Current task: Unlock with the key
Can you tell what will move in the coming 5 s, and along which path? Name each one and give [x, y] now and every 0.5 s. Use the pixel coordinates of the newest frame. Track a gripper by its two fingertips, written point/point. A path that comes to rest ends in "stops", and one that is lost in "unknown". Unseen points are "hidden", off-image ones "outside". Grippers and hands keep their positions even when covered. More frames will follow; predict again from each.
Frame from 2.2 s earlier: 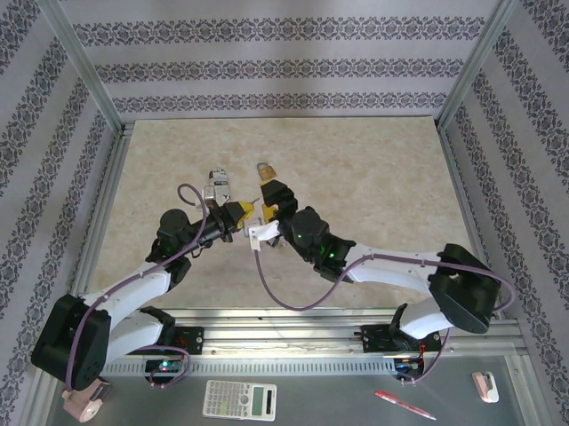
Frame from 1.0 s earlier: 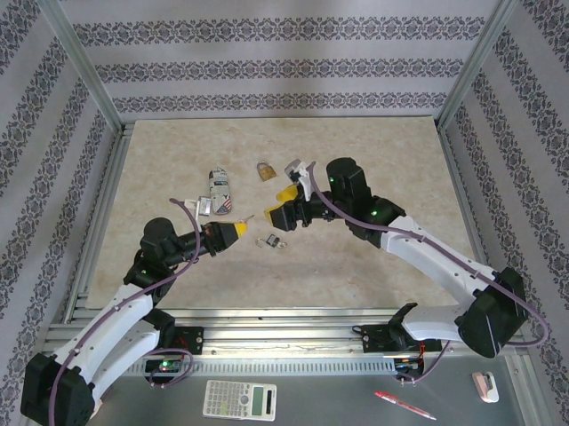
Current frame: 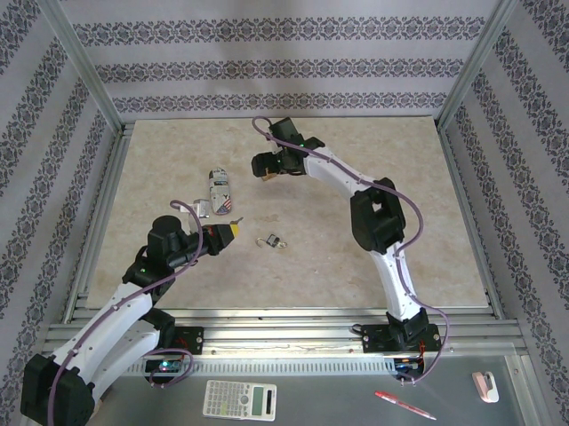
brass padlock: [266, 170] [266, 170] [266, 170] hidden hidden hidden [323, 232] [323, 231] hidden hidden [325, 228]
small metal key: [237, 221] [236, 219] [234, 217] [233, 217] [229, 219] stops
robot's right gripper: [259, 168]/[283, 165] [258, 173]/[281, 169] [258, 170]/[278, 167] [262, 174]/[278, 171] [269, 178]/[280, 178] [315, 212]/[325, 216] [308, 221]/[326, 232] [347, 234]/[347, 234] [333, 242]/[333, 242] [322, 236]/[323, 236] [313, 231]/[326, 229]

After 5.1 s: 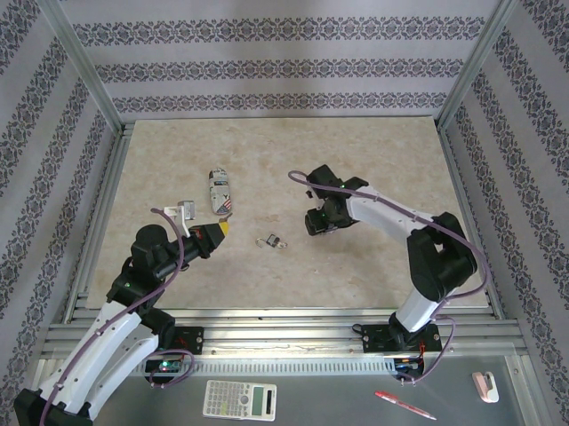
brass padlock: [325, 228] [324, 227] [324, 227] [324, 227] [324, 227] [322, 223] [321, 219] [322, 213] [316, 217] [310, 222] [305, 225]
small metal key: [226, 217] [230, 215] [230, 213] [229, 213] [229, 213] [229, 213] [229, 213] [233, 212] [251, 216] [268, 219] [273, 223]
robot's left gripper: [227, 225]/[227, 225] [229, 224]/[229, 224] [229, 219]/[229, 219] [229, 219]/[229, 219] [228, 219]/[228, 219] [228, 219]/[228, 219] [228, 219]/[228, 219] [232, 219]/[232, 219] [265, 227]/[265, 227] [271, 226]/[271, 226] [272, 229]/[272, 229]
robot's right gripper: [314, 229]/[328, 225] [326, 224]/[332, 206] [325, 227]/[321, 209] [322, 230]/[318, 213] [322, 238]/[318, 219] [319, 233]/[317, 219] [318, 231]/[317, 220] [317, 218]/[317, 205] [312, 228]/[310, 214] [305, 228]/[305, 214] [300, 228]/[299, 214]

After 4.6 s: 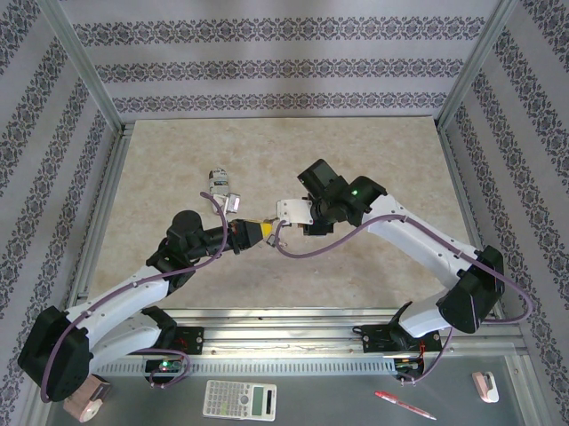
brass padlock: [309, 223] [304, 225] [300, 228] [299, 228] [297, 227] [297, 227] [297, 227] [302, 235] [304, 234] [311, 242] [312, 244]
robot's left gripper: [271, 227]/[271, 227] [272, 229]/[272, 229] [274, 230]/[274, 230] [274, 230]/[274, 230] [274, 231]/[274, 231] [273, 232]/[273, 232] [275, 232]/[275, 232] [280, 238]/[280, 238] [281, 236]/[281, 236] [288, 243]/[288, 243] [287, 243]/[287, 243]
robot's right gripper: [306, 226]/[305, 212] [299, 228]/[298, 214] [296, 231]/[295, 217] [292, 231]/[291, 217] [292, 230]/[290, 216] [291, 230]/[290, 216] [291, 231]/[290, 217] [297, 238]/[295, 224] [296, 235]/[295, 222] [305, 243]/[303, 230] [304, 244]/[302, 231]

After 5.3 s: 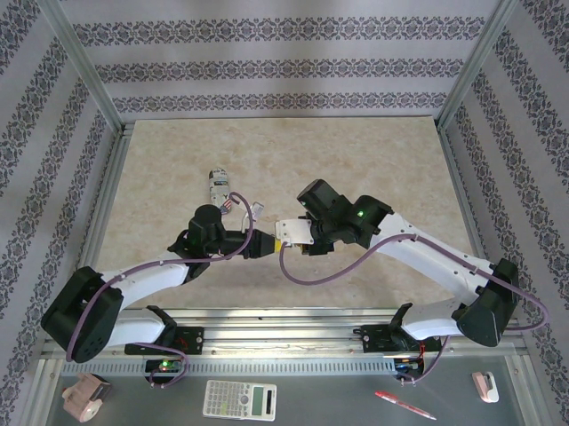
brass padlock: [310, 244] [313, 245] [310, 248] [305, 247] [305, 239] [317, 240] [333, 251] [333, 253] hidden hidden hidden
robot's left gripper: [285, 244]/[285, 244] [286, 247]/[286, 247] [296, 235]/[296, 235] [289, 231]/[289, 231] [279, 233]/[279, 233] [253, 236]/[266, 235] [242, 234]/[258, 233] [237, 235]/[253, 235] [224, 238]/[239, 239] [220, 242]/[236, 243] [221, 245]/[237, 245]
robot's right gripper: [301, 246]/[300, 232] [303, 250]/[301, 236] [303, 251]/[300, 238] [293, 245]/[292, 232] [296, 242]/[295, 228] [307, 226]/[315, 218] [327, 251]/[341, 248] [320, 246]/[339, 242] [308, 275]/[319, 271] [306, 279]/[317, 273] [303, 280]/[317, 272]

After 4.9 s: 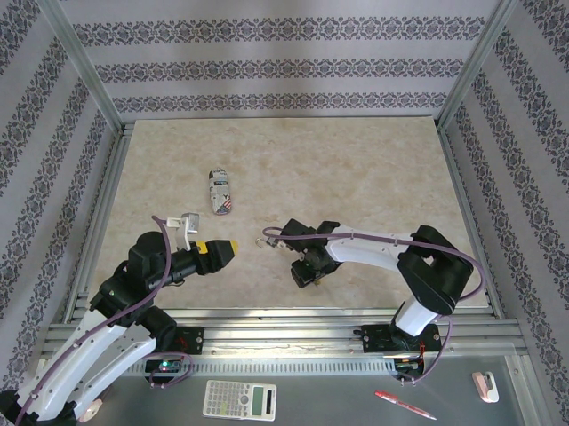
small metal key: [316, 281] [314, 281] [316, 281] [317, 280] hidden [309, 271] [309, 271] [309, 271] [309, 271] [309, 272] hidden
robot's left gripper: [221, 245]/[237, 245] [220, 245]/[237, 245] [220, 245]/[236, 245] [222, 245]/[238, 245] [233, 246]/[247, 247] [243, 243]/[256, 245] [239, 241]/[251, 245] stops
robot's right gripper: [303, 280]/[316, 273] [305, 285]/[321, 273] [308, 283]/[320, 274] [317, 275]/[317, 274] [315, 264]/[315, 264] [307, 247]/[315, 245] [306, 267]/[318, 264] [303, 266]/[309, 264] [307, 263]/[307, 263] [304, 257]/[316, 255] [309, 277]/[319, 275]

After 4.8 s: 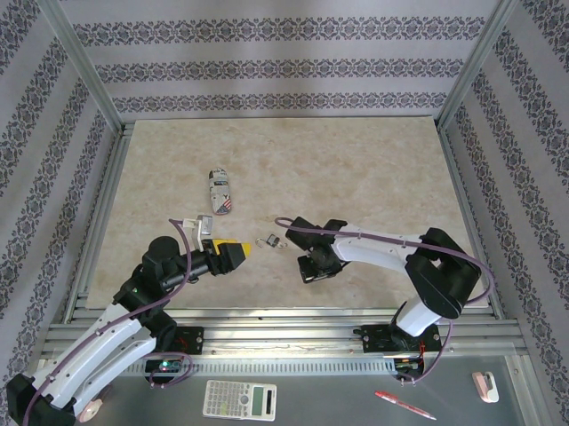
robot's left gripper: [238, 243]/[250, 246] [237, 243]/[250, 247] [240, 243]/[252, 243] [260, 239]/[267, 232] [279, 235]/[284, 228] [287, 235]/[290, 232] [289, 231]/[289, 230] [290, 216]/[290, 216] [290, 210]/[290, 210] [290, 210]/[290, 210] [283, 215]/[286, 216]
robot's right gripper: [309, 277]/[320, 275] [309, 276]/[314, 275] [309, 258]/[309, 258] [303, 239]/[303, 238] [295, 244]/[296, 244] [293, 246]/[293, 246] [289, 245]/[303, 240] [291, 230]/[304, 228] [287, 225]/[294, 224] [289, 222]/[290, 222] [292, 224]/[292, 224]

